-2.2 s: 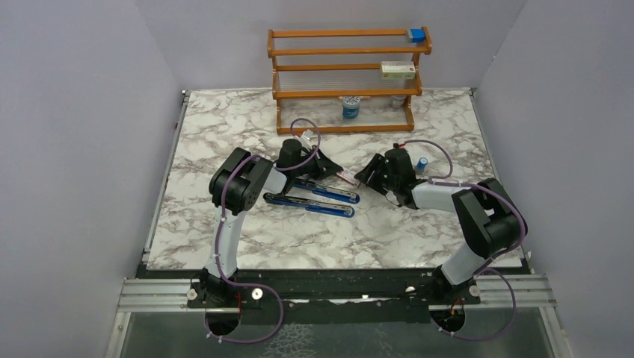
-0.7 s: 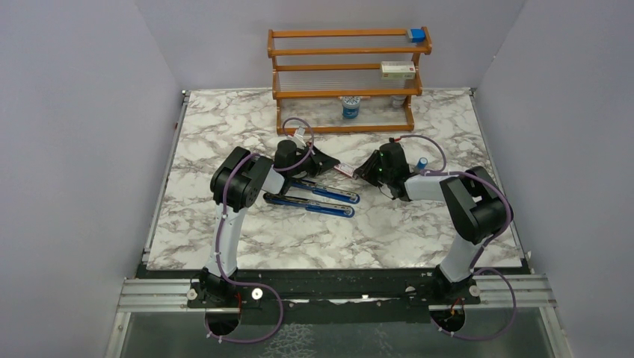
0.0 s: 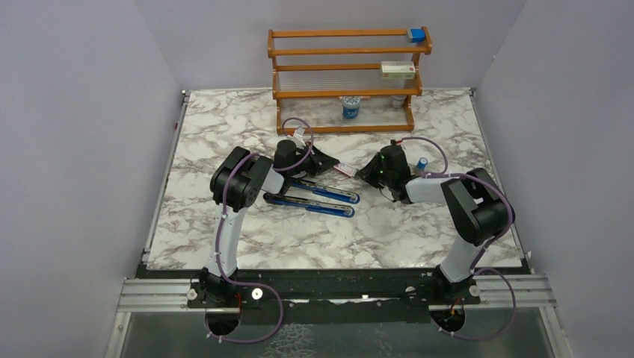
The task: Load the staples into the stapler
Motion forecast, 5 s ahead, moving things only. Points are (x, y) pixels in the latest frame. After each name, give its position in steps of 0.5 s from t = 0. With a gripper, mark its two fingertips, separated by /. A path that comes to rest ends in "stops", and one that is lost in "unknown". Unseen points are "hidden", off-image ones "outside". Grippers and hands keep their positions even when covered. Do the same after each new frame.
inner tray of staples: hidden (347, 170) (347, 170) (348, 170) (352, 172) (356, 174) (362, 175) stops
robot's left gripper: (338, 160)/(338, 160) (337, 160)/(337, 160) (337, 160)/(337, 160) (337, 160)/(337, 160) (336, 160)/(336, 160) (334, 159)/(334, 159) (331, 157)/(331, 157) (329, 158)/(333, 154) (323, 154)/(329, 148) (317, 154)/(328, 147) (308, 150)/(323, 146)
robot's right gripper: (358, 174)/(361, 176) (360, 175)/(362, 176) (360, 174)/(362, 175) (360, 174)/(360, 174) (366, 177)/(367, 177) (371, 179)/(371, 179) (376, 180)/(376, 180) stops

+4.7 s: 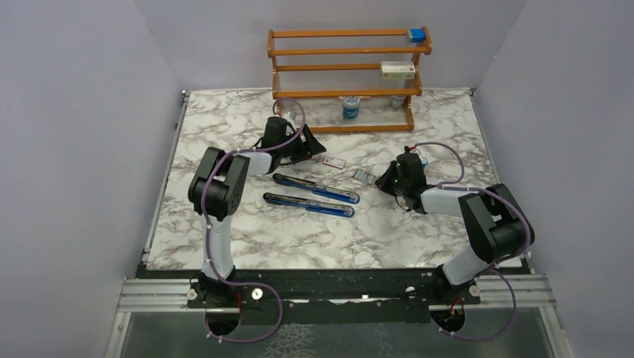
robot's left gripper: (312, 155)/(325, 149) (305, 146)/(322, 145) (298, 144)/(318, 142) (296, 144)/(317, 143) (291, 143)/(313, 144) stops
robot's right gripper: (377, 182)/(378, 182) (377, 181)/(377, 182) (374, 173)/(374, 173) (375, 172)/(377, 173) (379, 163)/(383, 164) (369, 156)/(373, 157) (369, 167)/(372, 168) stops

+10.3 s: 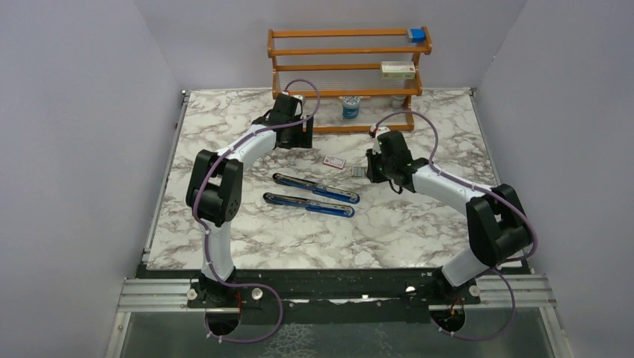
robot's left gripper: (291, 144)/(311, 145) (289, 140)/(311, 141) (274, 144)/(299, 144) (262, 142)/(289, 141) (261, 142)/(287, 141) (265, 132)/(290, 131) (265, 141)/(290, 141) stops
robot's right gripper: (368, 175)/(371, 174) (354, 192)/(356, 190) (329, 229)/(330, 226) (308, 231)/(309, 227) (309, 222)/(312, 214) (360, 162)/(364, 160) (363, 167)/(366, 167) (368, 170)/(371, 170) stops

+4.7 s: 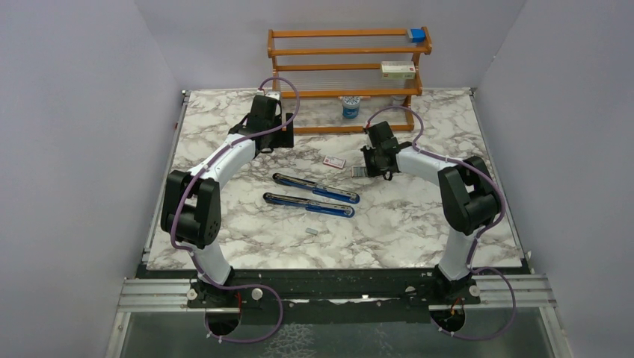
silver staple strip: (365, 172) (366, 169) (362, 162) stops
robot's left gripper: (265, 140)/(289, 141) (265, 140)/(289, 141) (267, 139)/(292, 139) (280, 107)/(303, 109) (324, 125)/(334, 152) (343, 144)/(344, 172) (360, 151)/(359, 176) (366, 153)/(364, 177) (365, 150)/(364, 172) stops
robot's right gripper: (369, 174)/(370, 174) (370, 170)/(370, 170) (370, 165)/(371, 165) (359, 163)/(359, 163) (363, 154)/(363, 154) (363, 158)/(363, 158) stops

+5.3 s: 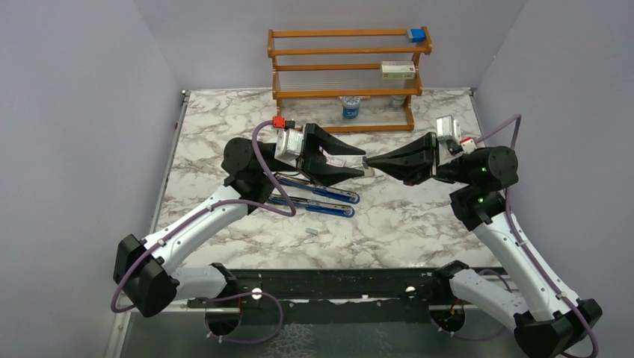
robot's left gripper: (366, 153)/(364, 170) (366, 156)/(365, 170) (366, 159)/(366, 165) (366, 162)/(366, 167) (361, 161)/(361, 166) (337, 191)/(338, 194) (322, 216)/(322, 219) (320, 218)/(319, 222) (319, 222)/(318, 225) (320, 219)/(319, 226) (335, 196)/(335, 206)
robot's right gripper: (368, 159)/(368, 159) (367, 159)/(367, 159) (367, 159)/(367, 159) (370, 165)/(371, 154) (401, 139)/(408, 129) (393, 138)/(401, 135) (395, 141)/(404, 138) (396, 141)/(405, 139) (395, 142)/(404, 140) stops

